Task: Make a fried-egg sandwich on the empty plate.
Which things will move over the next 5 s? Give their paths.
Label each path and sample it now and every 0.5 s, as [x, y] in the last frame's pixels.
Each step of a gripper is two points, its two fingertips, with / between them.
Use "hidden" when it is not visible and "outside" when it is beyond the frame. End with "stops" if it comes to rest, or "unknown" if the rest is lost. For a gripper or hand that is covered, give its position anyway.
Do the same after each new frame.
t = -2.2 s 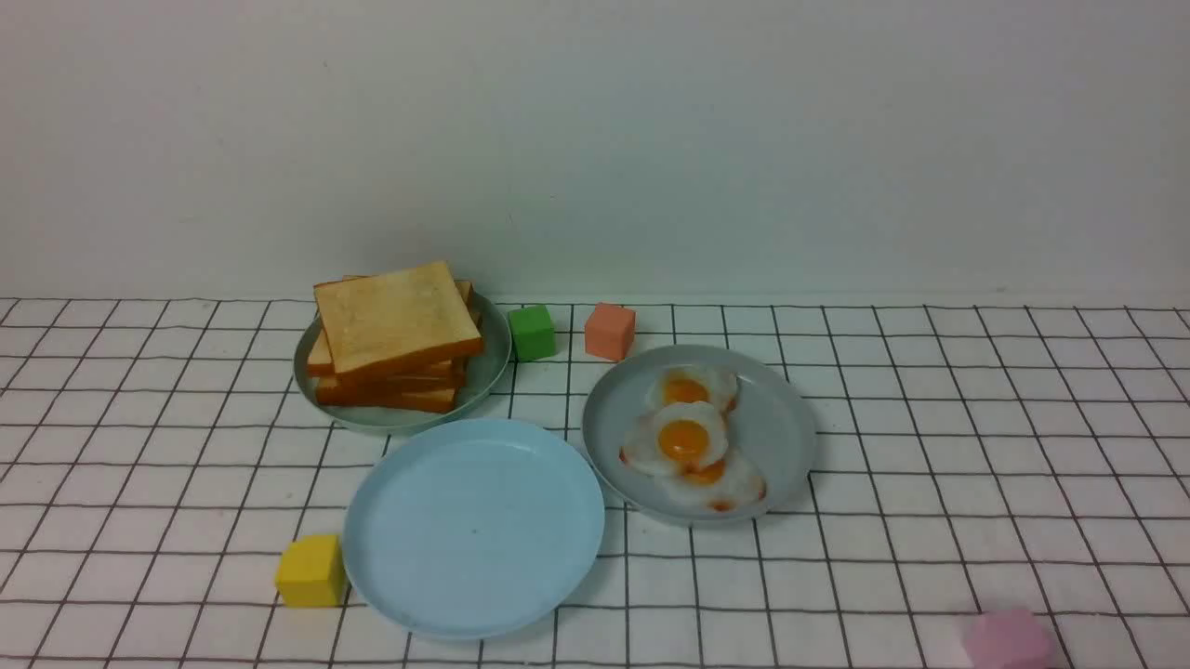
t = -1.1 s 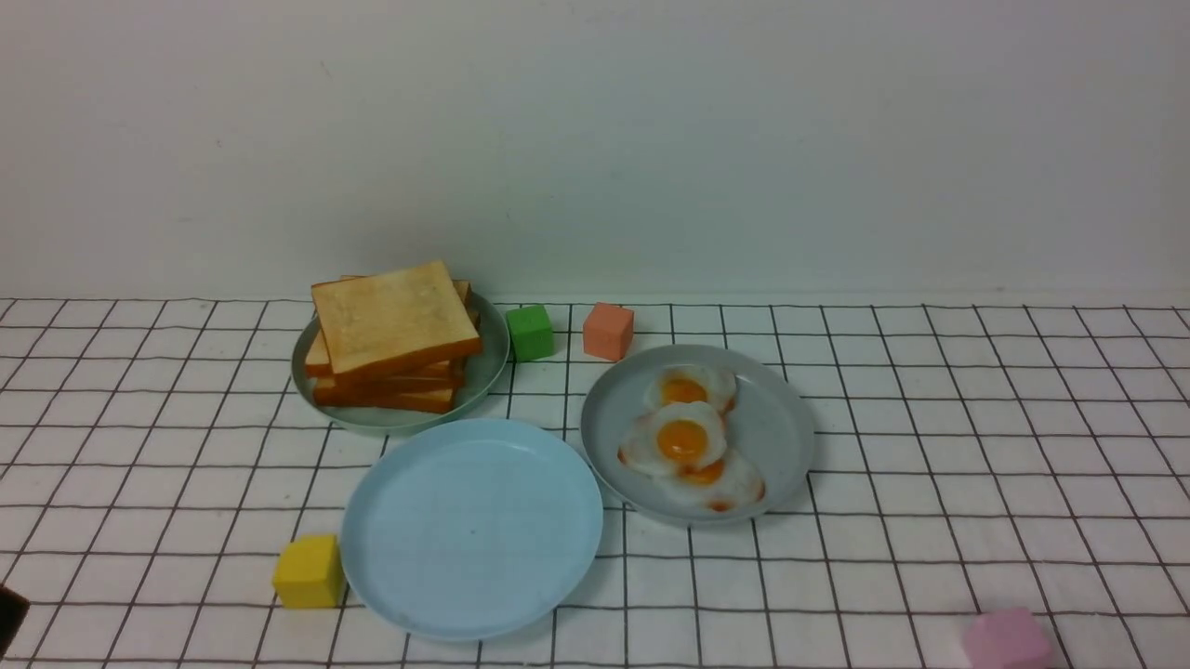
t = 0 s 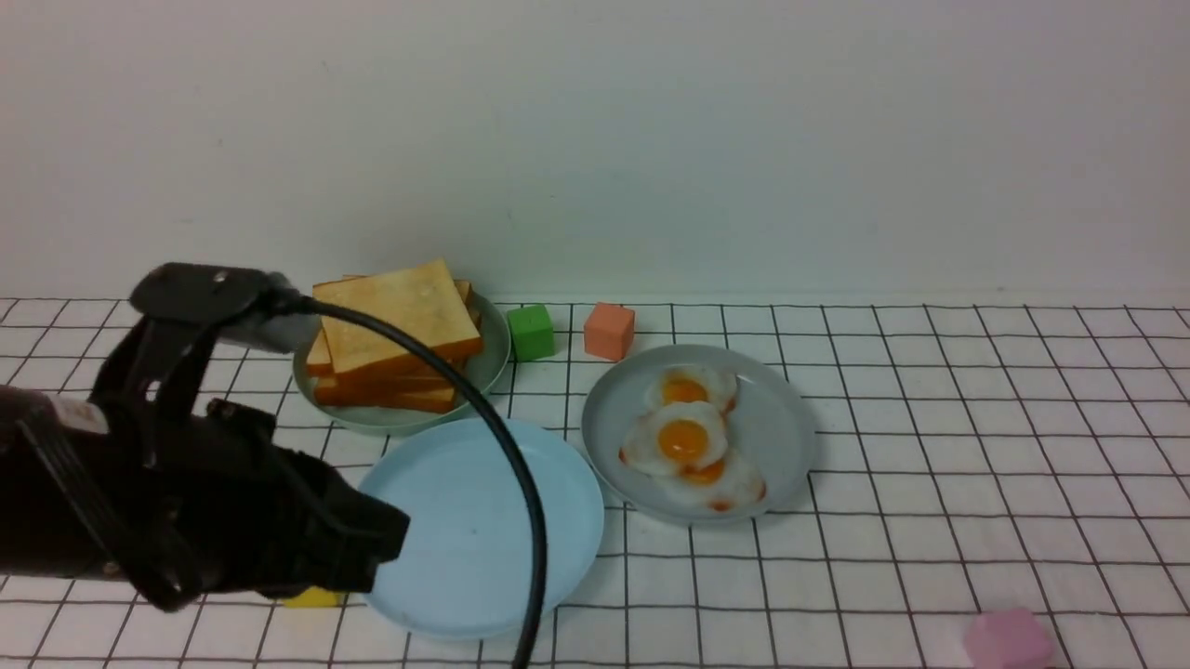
slice of toast: [396, 320] [396, 320] [396, 320] [396, 319] [396, 316] [395, 316] [391, 314] [386, 295] [428, 397] [482, 531] [482, 531]
robot's left gripper: [389, 534]/[389, 534] [433, 396]/[433, 396] [424, 317]/[432, 325] [409, 303]/[443, 346] [414, 298]/[439, 330] [406, 307]/[435, 344] [407, 333]/[427, 361] [404, 288]/[407, 291] [489, 521]/[492, 525] [497, 506]/[521, 543] [495, 385]/[535, 407]
robot's right gripper: outside outside [1176, 551]/[1178, 548] [1177, 534]/[1179, 530] [1173, 549]/[1177, 543] [1172, 548]/[1176, 541] [1172, 544]/[1176, 537] [1171, 545]/[1177, 536] [1172, 553]/[1178, 542] [1173, 572]/[1180, 558] [1019, 471]/[1035, 457]

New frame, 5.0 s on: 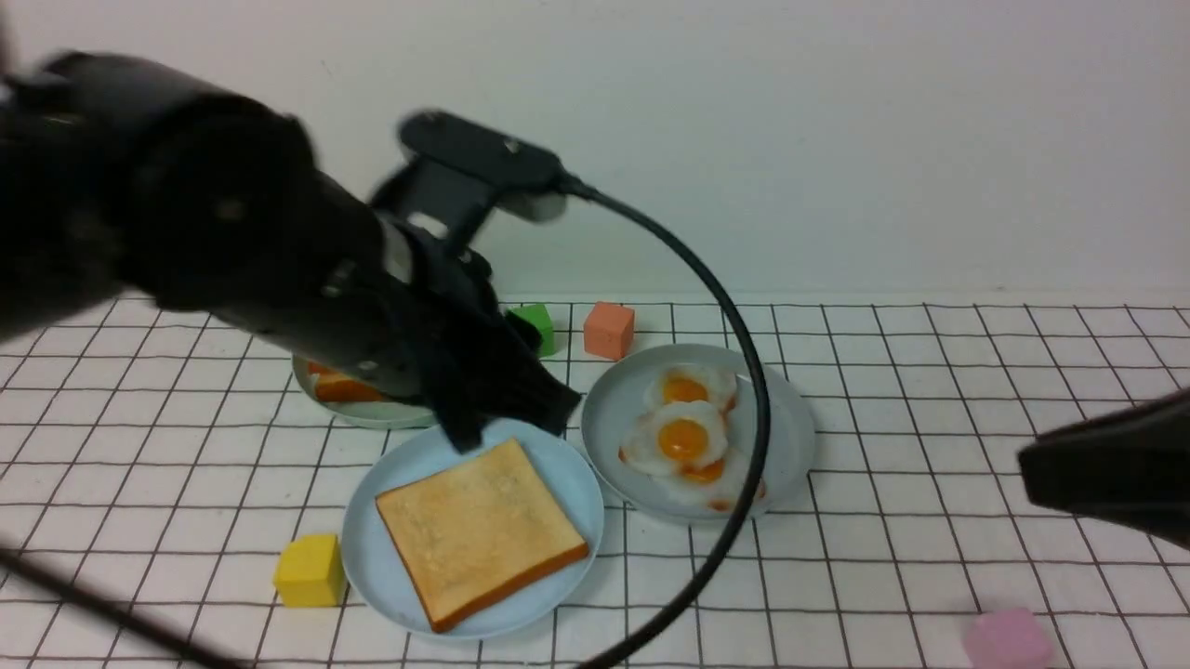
fried egg: [675, 440] [675, 440] [675, 440] [675, 440] [673, 440] [673, 431] [594, 400] [452, 486] [461, 506] [470, 526] [470, 528]
robot's left gripper: [495, 385]/[535, 407] [275, 576]/[275, 576] [177, 558]/[177, 558] [209, 563]/[209, 563] [210, 566]/[210, 566] [210, 566]/[210, 566] [211, 565]/[211, 565] [193, 574]/[194, 574] [192, 575]/[195, 576] [186, 595]/[191, 597] [273, 619]/[273, 619]
robot's right gripper: [1019, 471]/[1035, 457] [810, 389]/[830, 386] [721, 396]/[766, 403] [696, 408]/[741, 421] [677, 406]/[719, 422] [689, 412]/[706, 419] [676, 335]/[684, 339] [475, 434]/[485, 437] [482, 471]/[496, 476] [544, 451]/[590, 455] [929, 386]/[930, 385]

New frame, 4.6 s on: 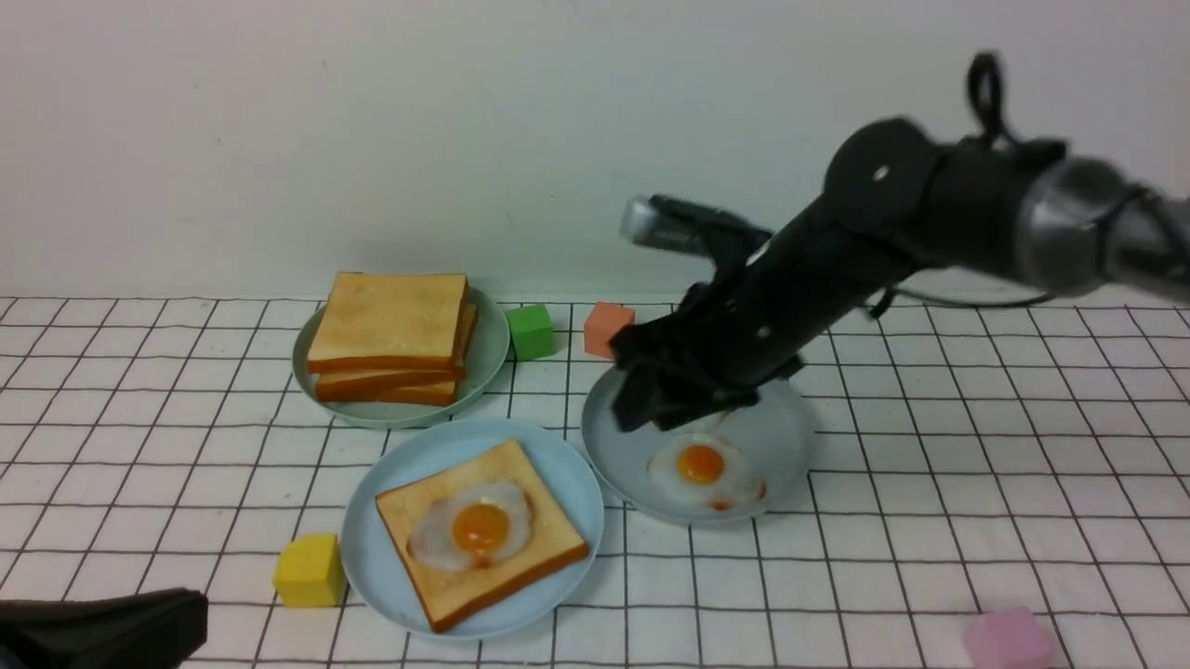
slice of toast: [390, 325] [390, 325] [390, 325] [390, 325] [390, 325] [386, 321] [380, 311] [390, 315] [451, 440] [476, 493] [476, 498]
robot's left gripper: [185, 612]/[190, 615] [317, 572]/[317, 572] [381, 345]/[381, 345] [328, 347]/[328, 348] [333, 304]/[355, 354] [338, 328]/[356, 372] [344, 358]/[345, 360] [390, 338]/[391, 340] [459, 531]/[460, 533] [461, 538]/[468, 548] [450, 524]/[484, 568]
robot's right gripper: [610, 421]/[648, 421] [985, 396]/[987, 395] outside outside outside outside outside outside outside stops

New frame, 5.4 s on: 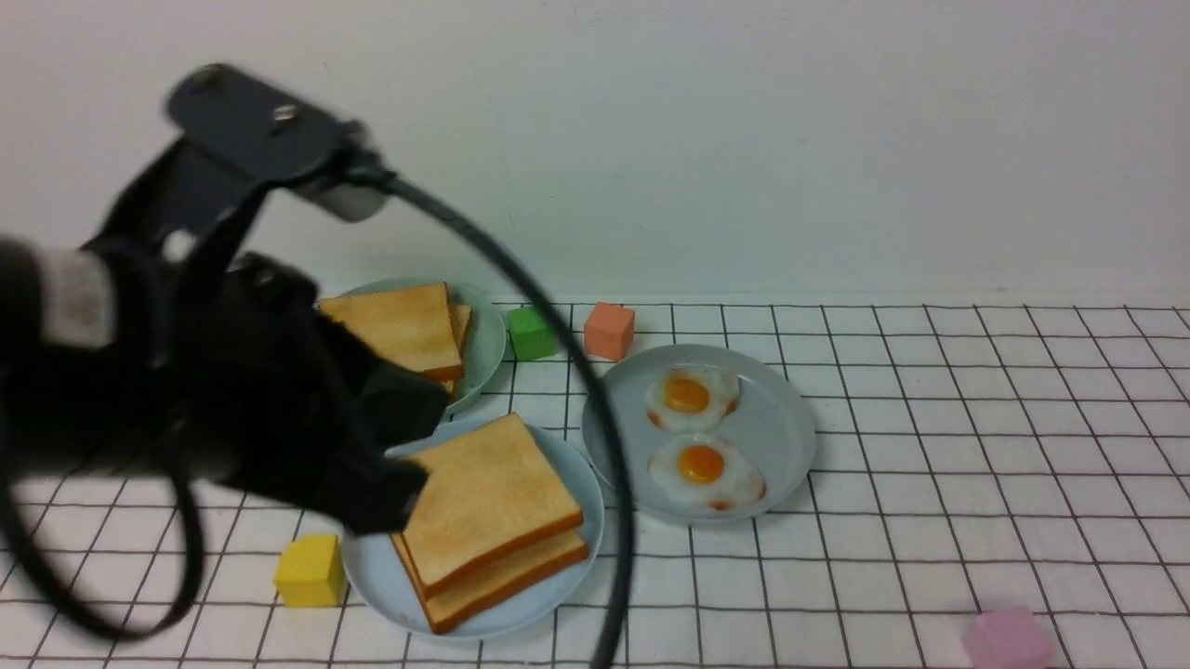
robot's left gripper: [430, 409]/[430, 409] [158, 583]/[158, 583] outside outside outside outside outside outside outside stops

